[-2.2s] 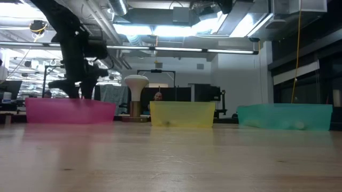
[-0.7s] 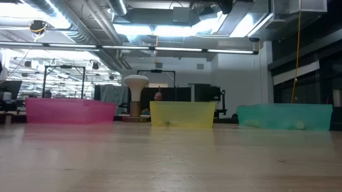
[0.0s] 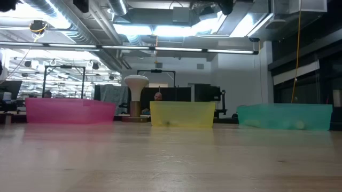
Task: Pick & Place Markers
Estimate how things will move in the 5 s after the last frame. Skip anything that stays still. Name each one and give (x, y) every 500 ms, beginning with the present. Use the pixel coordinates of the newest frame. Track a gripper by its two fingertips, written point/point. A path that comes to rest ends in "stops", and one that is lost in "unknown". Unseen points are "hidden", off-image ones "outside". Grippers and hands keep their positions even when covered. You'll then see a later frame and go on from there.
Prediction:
robot's left gripper: outside outside outside outside (85, 6)/(85, 6) (84, 34)/(84, 34) (82, 46)/(82, 46) (81, 49)/(81, 49) (79, 39)/(79, 39) (83, 40)/(83, 40) (84, 42)/(84, 42)

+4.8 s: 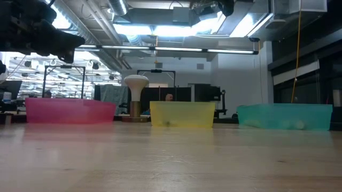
robot's right gripper: outside outside outside outside outside outside outside outside outside (240, 12)/(240, 12) (257, 16)/(257, 16)

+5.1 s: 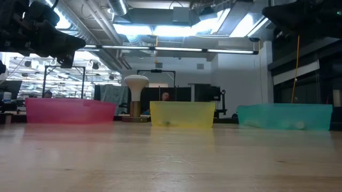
robot's right gripper: (260, 14)/(259, 14) (269, 18)/(268, 18) (274, 29)/(274, 29) (278, 48)/(277, 48) stops

